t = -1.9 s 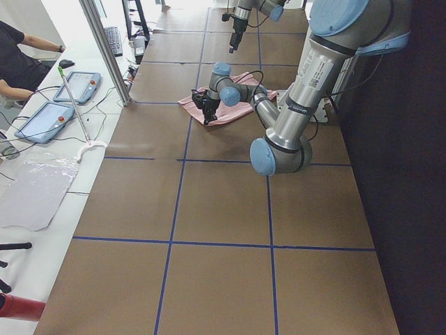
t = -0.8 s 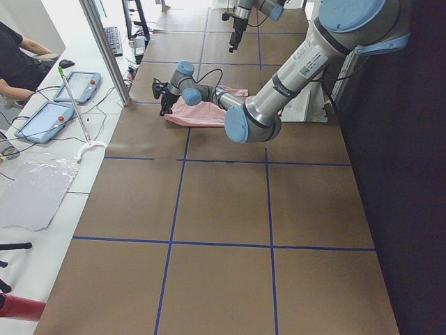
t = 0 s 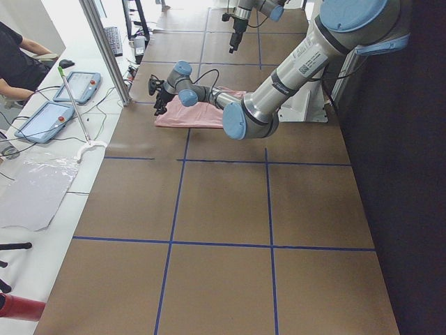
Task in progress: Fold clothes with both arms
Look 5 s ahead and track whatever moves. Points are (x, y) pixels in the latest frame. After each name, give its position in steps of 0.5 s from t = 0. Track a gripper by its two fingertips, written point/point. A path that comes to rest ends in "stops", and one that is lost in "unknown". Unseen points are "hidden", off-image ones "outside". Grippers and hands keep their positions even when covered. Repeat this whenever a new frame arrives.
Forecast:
robot's left gripper: (156, 116)/(156, 109) (163, 113)/(163, 99) (190, 123)/(185, 108) (231, 129)/(220, 119) (247, 128)/(235, 119) (253, 130)/(241, 121) (253, 130)/(243, 123) (250, 127)/(246, 125) (247, 124)/(247, 124) (245, 120)/(245, 120) (245, 121)/(245, 121)
robot's right gripper: (231, 54)/(235, 51) (229, 54)/(233, 52) (227, 54)/(229, 48) (226, 55)/(228, 48) (225, 56)/(227, 49) (224, 55)/(226, 49) (224, 55)/(226, 49) (224, 55)/(226, 48) (224, 55)/(226, 48) (229, 61)/(233, 55) (231, 78)/(238, 71)

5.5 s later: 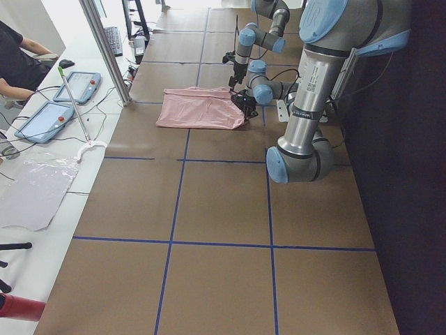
pink shirt: (203, 109) (203, 109) (203, 109) (203, 109) (203, 109) (203, 109) (203, 109) (203, 109) (208, 107) (214, 105) (215, 105)
robot's left gripper: (246, 121)/(245, 121) (246, 121)/(246, 121) (246, 121)/(246, 121) (246, 121)/(246, 120) (246, 120)/(246, 120) (246, 121)/(246, 120) (246, 120)/(246, 120) (246, 119)/(246, 119) (248, 113)/(248, 113) (260, 103)/(260, 103) (260, 106)/(260, 105)
robot's right gripper: (232, 91)/(239, 84) (235, 96)/(242, 89) (235, 97)/(242, 90) (235, 97)/(242, 90) (236, 97)/(241, 92) (238, 96)/(238, 95) (238, 95)/(238, 95) (238, 94)/(238, 94) (241, 91)/(241, 90) (249, 82)/(249, 82) (244, 81)/(245, 80)

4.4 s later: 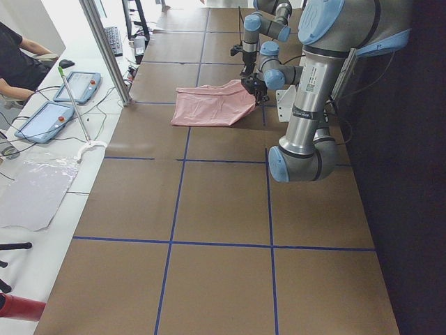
pink shirt: (213, 105) (215, 105) (214, 106) (208, 106) (200, 106) (194, 105) stops
robot's left gripper: (256, 106)/(256, 105) (263, 104)/(262, 103) (243, 107)/(242, 106) (229, 109)/(229, 109) (202, 114)/(201, 114) (175, 123)/(173, 117) (174, 126)/(168, 112) (161, 132)/(158, 117) (132, 168)/(138, 150) (130, 216)/(146, 196) (151, 236)/(166, 214)
robot's right gripper: (247, 83)/(247, 83) (248, 82)/(248, 81) (230, 80)/(230, 80) (217, 84)/(217, 83) (197, 88)/(197, 88) (179, 87)/(181, 86) (165, 76)/(175, 73) (158, 53)/(167, 47) (170, 19)/(172, 11) (204, 6)/(204, 0) (219, 8)/(219, 2)

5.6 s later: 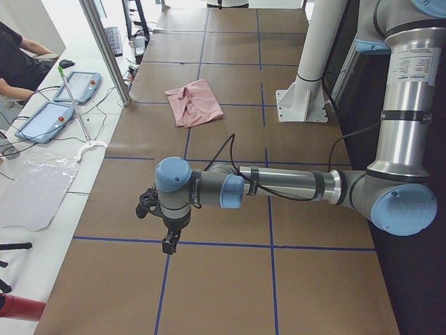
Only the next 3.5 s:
robot's left gripper: (173, 250)/(184, 226) (185, 256)/(194, 231) (190, 260)/(198, 234) stops

